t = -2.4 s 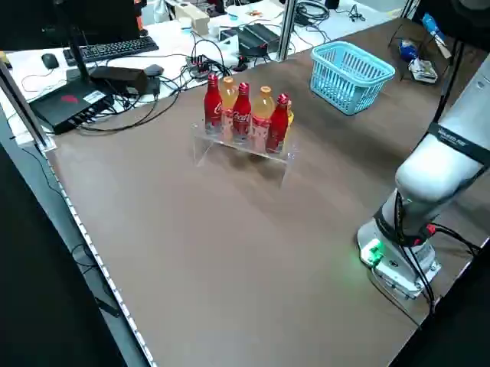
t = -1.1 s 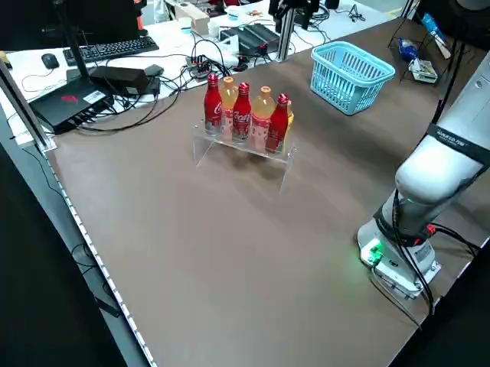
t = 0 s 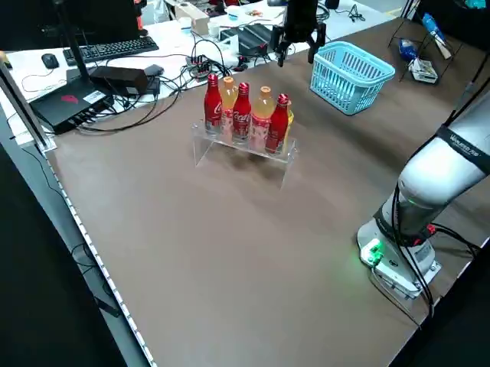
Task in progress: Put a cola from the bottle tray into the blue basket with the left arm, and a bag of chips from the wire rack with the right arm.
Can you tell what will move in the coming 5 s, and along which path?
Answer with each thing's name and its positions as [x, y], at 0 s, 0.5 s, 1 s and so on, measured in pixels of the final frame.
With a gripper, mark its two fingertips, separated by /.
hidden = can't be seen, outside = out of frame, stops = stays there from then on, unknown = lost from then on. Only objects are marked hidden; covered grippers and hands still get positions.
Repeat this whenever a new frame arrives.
left gripper: [280, 66]/[311, 62] [277, 76]/[309, 73] [274, 85]/[308, 84] [270, 92]/[304, 91] [259, 83]/[293, 83] [248, 74]/[282, 76] [238, 71]/[273, 73] [233, 80]/[267, 83] [229, 88]/[262, 92] [233, 90]/[260, 94] [235, 91]/[257, 95]

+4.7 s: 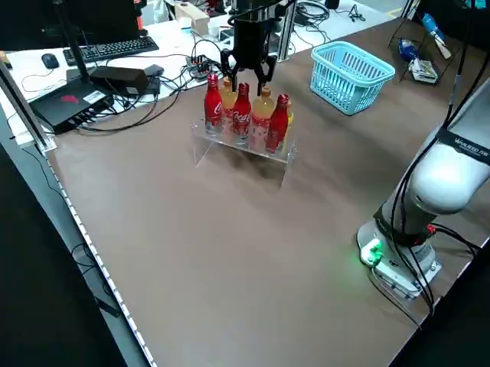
red cola bottle: [242, 114] [242, 114] [242, 114] [242, 113] [246, 97] [251, 81] [278, 69] [317, 60] [338, 55] [351, 52] [364, 50]
left gripper: [234, 91]/[259, 95] [235, 92]/[256, 95] [236, 93]/[253, 95] [238, 92]/[250, 94] [242, 73]/[255, 75] [247, 54]/[260, 56] [276, 42]/[289, 44] [319, 34]/[330, 36] [342, 31]/[352, 33] [356, 30]/[364, 32] [370, 29]/[376, 31]

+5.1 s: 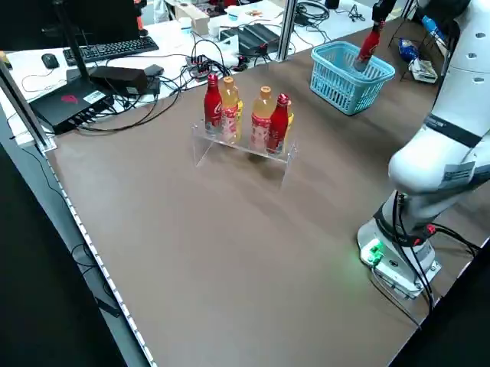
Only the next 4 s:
red cola bottle: [367, 49] [363, 57] [362, 68] [361, 75] [360, 81] [359, 85] stops
left gripper: [374, 29]/[380, 31] [371, 38]/[376, 40] [368, 50]/[374, 53] [366, 58]/[373, 61] [364, 65]/[372, 68] [355, 63]/[366, 66] [333, 46]/[348, 45] [315, 32]/[334, 28] outside

